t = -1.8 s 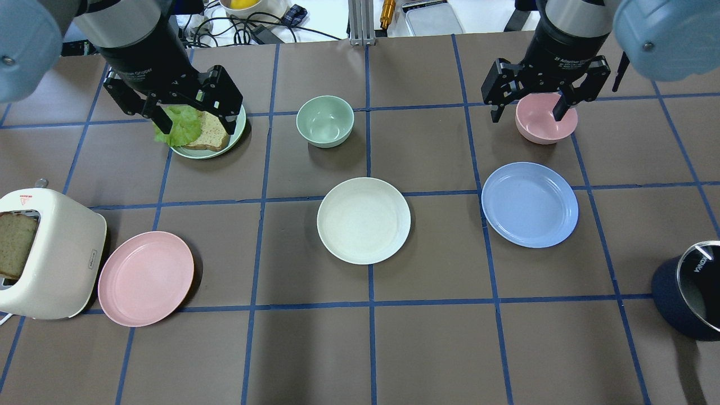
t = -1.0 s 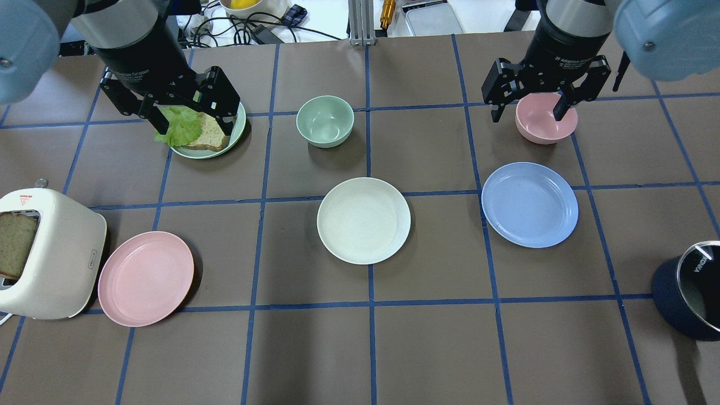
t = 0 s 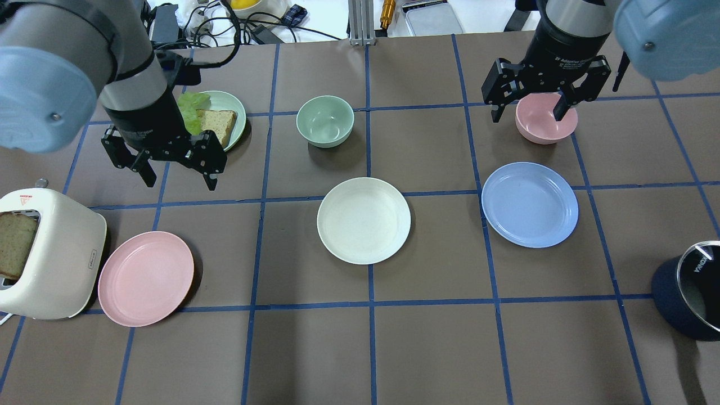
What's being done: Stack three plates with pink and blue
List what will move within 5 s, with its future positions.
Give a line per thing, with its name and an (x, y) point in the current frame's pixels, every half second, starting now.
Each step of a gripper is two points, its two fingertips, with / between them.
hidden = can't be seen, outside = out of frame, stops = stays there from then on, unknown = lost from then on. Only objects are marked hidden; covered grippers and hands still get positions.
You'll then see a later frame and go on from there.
pink plate: (146, 278) (146, 278) (146, 278) (154, 271) (184, 242) (214, 214) (255, 202) (307, 209) (359, 216) (363, 220) (363, 220)
robot's left gripper: (158, 220)/(208, 222) (175, 270)/(218, 271) (179, 283)/(212, 284) (194, 281)/(197, 282) (209, 249)/(212, 249) (260, 198)/(262, 198) (340, 177)/(342, 177) (386, 201)/(388, 201) (400, 216)/(402, 217) (395, 215)/(413, 218) (367, 185)/(410, 190)
robot's right gripper: (497, 118)/(553, 118) (497, 119)/(553, 118) (502, 133)/(555, 133) (541, 162)/(588, 164) (555, 175)/(600, 175) (555, 182)/(597, 182) (555, 190)/(596, 190) (553, 200)/(592, 200) (553, 205)/(591, 206) (554, 208)/(583, 210) (559, 208)/(565, 209)

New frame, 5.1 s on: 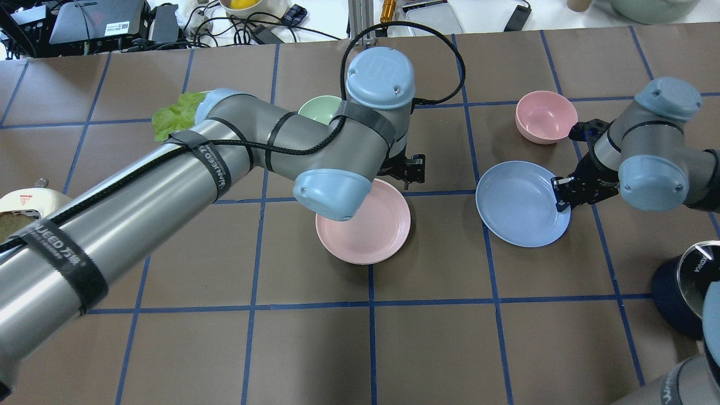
blue plate: (523, 204) (522, 204) (518, 201) (493, 195) (451, 195) (402, 198) (374, 201) (370, 202) stops
robot's left gripper: (357, 180)/(402, 184) (290, 162)/(341, 162) (232, 165)/(290, 163) (201, 173)/(260, 170) (188, 160)/(249, 157) (174, 151)/(235, 146) stops
robot's right gripper: (559, 208)/(565, 209) (564, 205)/(568, 206) (562, 201)/(565, 201) (540, 198)/(542, 199) (494, 198)/(497, 198) (434, 202)/(437, 203) (414, 212)/(417, 212) (411, 210)/(413, 211) (403, 194)/(429, 202) (437, 168)/(480, 173) (493, 143)/(542, 139)

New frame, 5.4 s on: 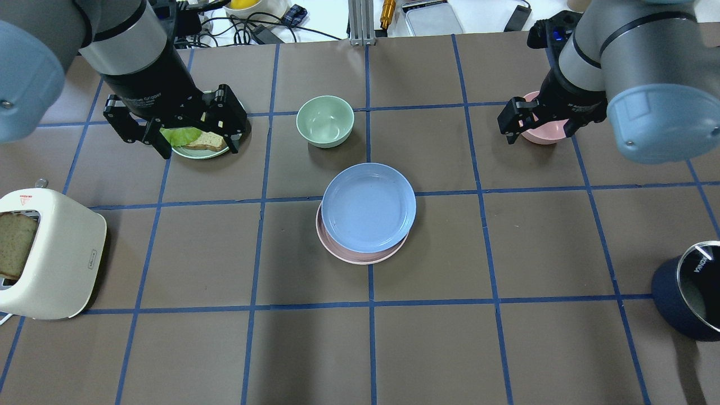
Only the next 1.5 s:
robot's right gripper: (511, 139)/(564, 133) (507, 112)/(565, 114) (482, 105)/(540, 104) (487, 109)/(543, 108)

